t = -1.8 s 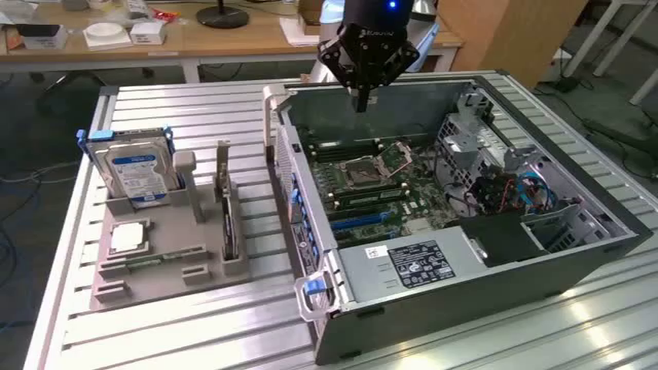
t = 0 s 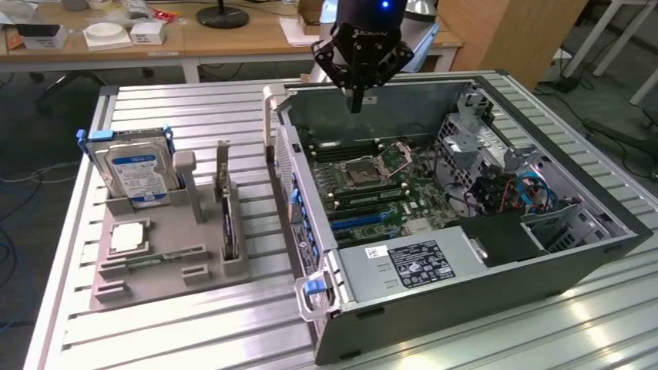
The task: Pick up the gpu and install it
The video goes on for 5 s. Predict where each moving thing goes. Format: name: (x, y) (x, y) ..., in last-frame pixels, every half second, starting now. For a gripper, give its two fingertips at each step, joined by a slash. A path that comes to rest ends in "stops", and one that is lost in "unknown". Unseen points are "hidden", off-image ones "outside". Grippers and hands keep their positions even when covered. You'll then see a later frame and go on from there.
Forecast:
gripper: (352, 110)/(351, 110) (347, 111)/(347, 111) (343, 111)/(343, 111) (339, 112)/(339, 112) (335, 112)/(334, 112) (330, 112)/(330, 112) (325, 113)/(325, 113) (321, 113)/(321, 113) (316, 114)/(316, 114) (311, 114)/(311, 114) (306, 115)/(306, 115)

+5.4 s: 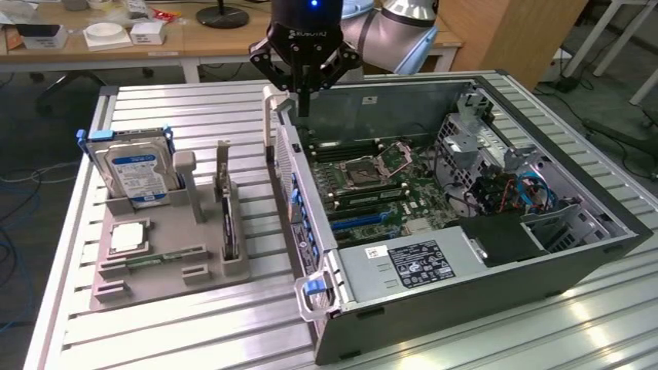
gripper: (302, 115)/(302, 115) (297, 115)/(297, 115) (292, 116)/(292, 116) (287, 116)/(286, 116) (281, 117)/(281, 117) (276, 117)/(276, 117) (271, 118)/(270, 118) (265, 118)/(265, 118) (259, 119)/(259, 119) (253, 119)/(253, 120) (250, 120)/(250, 120)

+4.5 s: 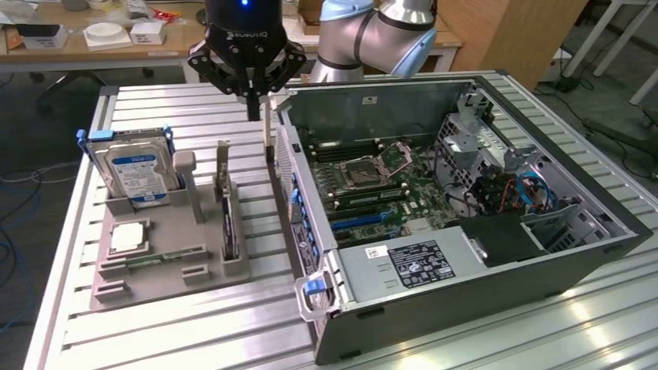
gripper: (253, 119)/(253, 120) (250, 120)/(250, 120) (248, 120)/(248, 120) (243, 120)/(243, 120) (237, 121)/(237, 121) (234, 121)/(234, 121) (232, 121)/(232, 121) (228, 122)/(228, 122) (224, 122)/(224, 122) (221, 122)/(221, 122) (218, 123)/(218, 123)

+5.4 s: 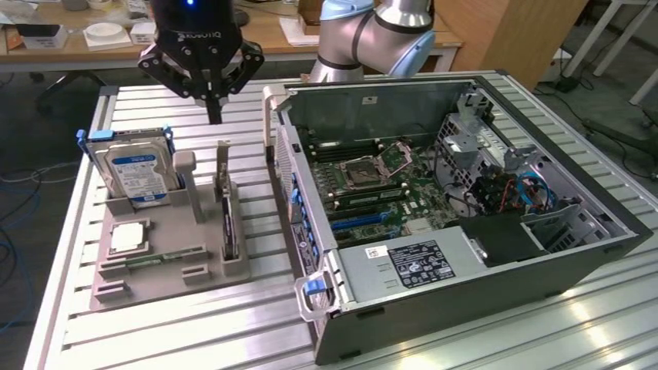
gripper: (216, 123)/(216, 123) (213, 123)/(213, 123) (210, 123)/(209, 123) (206, 124)/(206, 124) (203, 124)/(202, 124) (201, 124)/(200, 124) (200, 124)/(200, 124) (200, 124)/(200, 124) (204, 124)/(197, 125) (212, 123)/(189, 125) (218, 121)/(181, 125)

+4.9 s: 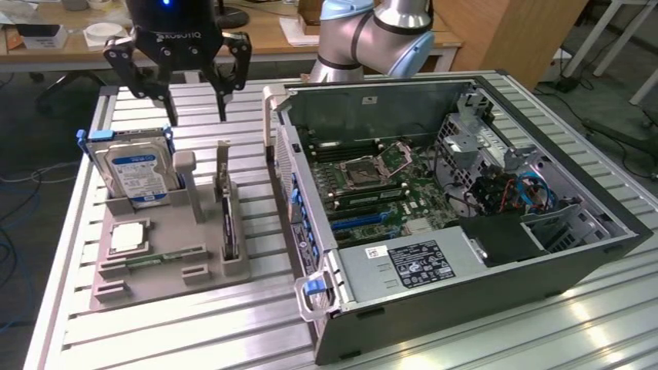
gripper: (218, 121)/(182, 125) (224, 119)/(174, 124) (224, 119)/(174, 125) (225, 123)/(175, 129) (226, 126)/(176, 132) (226, 130)/(177, 135) (227, 133)/(178, 139) (227, 137)/(179, 143) (228, 140)/(179, 147) (228, 143)/(180, 149) (228, 146)/(181, 152)

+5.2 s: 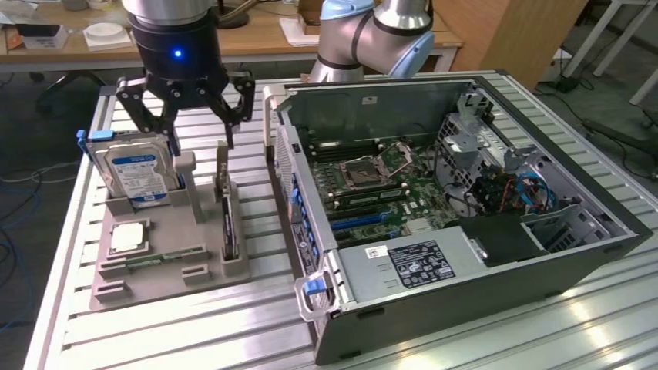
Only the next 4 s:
gripper: (229, 147)/(181, 153) (229, 150)/(182, 156) (230, 155)/(183, 161) (231, 160)/(185, 167) (232, 168)/(186, 175) (233, 175)/(187, 182) (233, 180)/(188, 188) (234, 185)/(189, 192) (235, 189)/(191, 197)

